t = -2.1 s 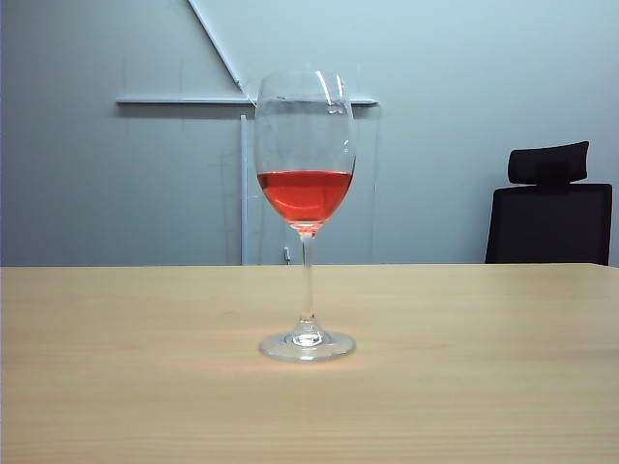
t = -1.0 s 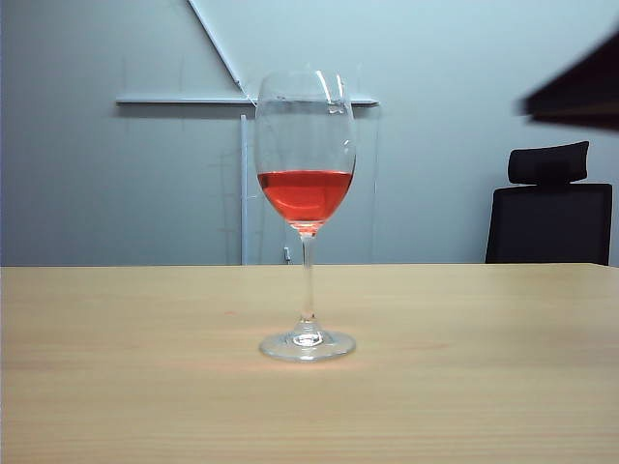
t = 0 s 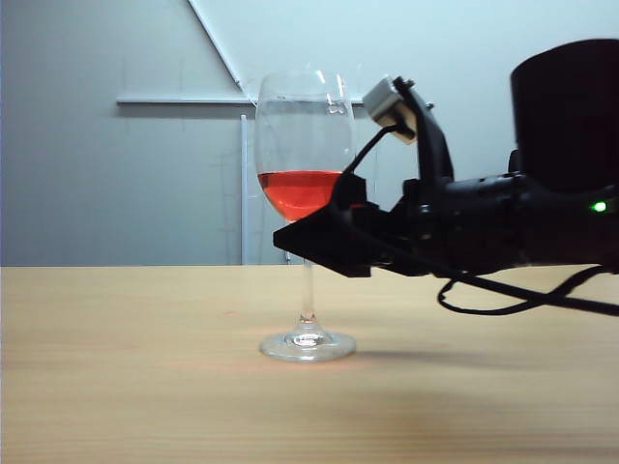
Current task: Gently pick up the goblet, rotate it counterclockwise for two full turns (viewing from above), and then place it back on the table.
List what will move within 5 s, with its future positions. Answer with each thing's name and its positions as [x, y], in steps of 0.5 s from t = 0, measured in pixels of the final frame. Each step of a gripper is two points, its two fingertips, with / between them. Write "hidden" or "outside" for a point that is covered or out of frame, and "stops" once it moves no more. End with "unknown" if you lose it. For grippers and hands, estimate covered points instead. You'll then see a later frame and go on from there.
glass goblet with red liquid: [306, 215] [306, 215] [303, 215] [301, 215] [303, 215] [309, 210] [317, 199] [330, 174] [319, 167] [321, 156] [333, 139]
robot's right gripper: [278, 240]/[327, 247] [268, 245]/[311, 251] [270, 259]/[300, 263] [270, 250]/[295, 253] [277, 251]/[288, 252] [280, 248]/[286, 249] [293, 240]/[298, 240] [303, 205]/[308, 207] [292, 197]/[297, 200] [314, 192]/[319, 191] [335, 176]/[340, 174]

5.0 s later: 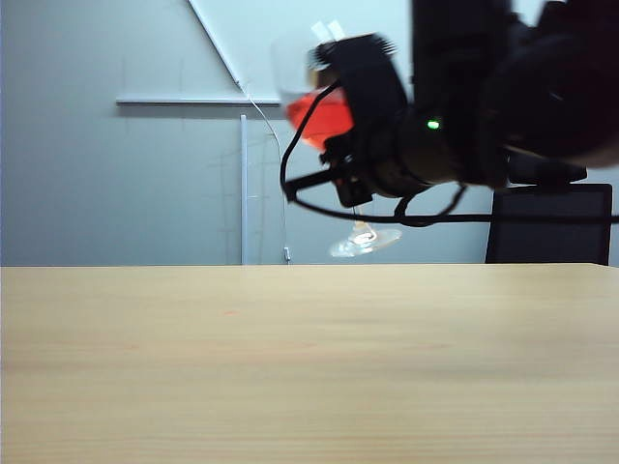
glass goblet with red liquid: [333, 138] [378, 137] [365, 154] [325, 157] [300, 147] [322, 144] [335, 184] [318, 203] [312, 214] stops
robot's right gripper: [335, 175]/[341, 173] [347, 164]/[353, 167] [339, 201]/[345, 204] [320, 195]/[326, 195] [303, 184]/[309, 182] [313, 166]/[319, 167] [324, 221]/[330, 221] [306, 234]/[312, 234] [298, 246]/[303, 246] [294, 245]/[307, 244] [309, 263]/[356, 260]

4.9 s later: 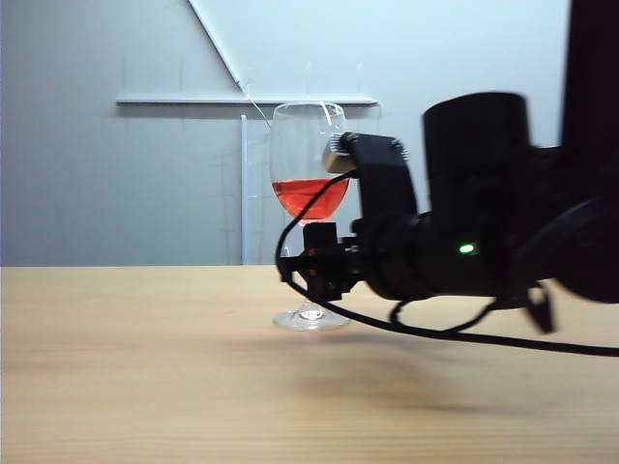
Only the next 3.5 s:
robot's right gripper: [299, 265]/[336, 263] [398, 172]/[448, 173] [485, 67]/[487, 67] [486, 70]/[489, 70] outside outside outside outside

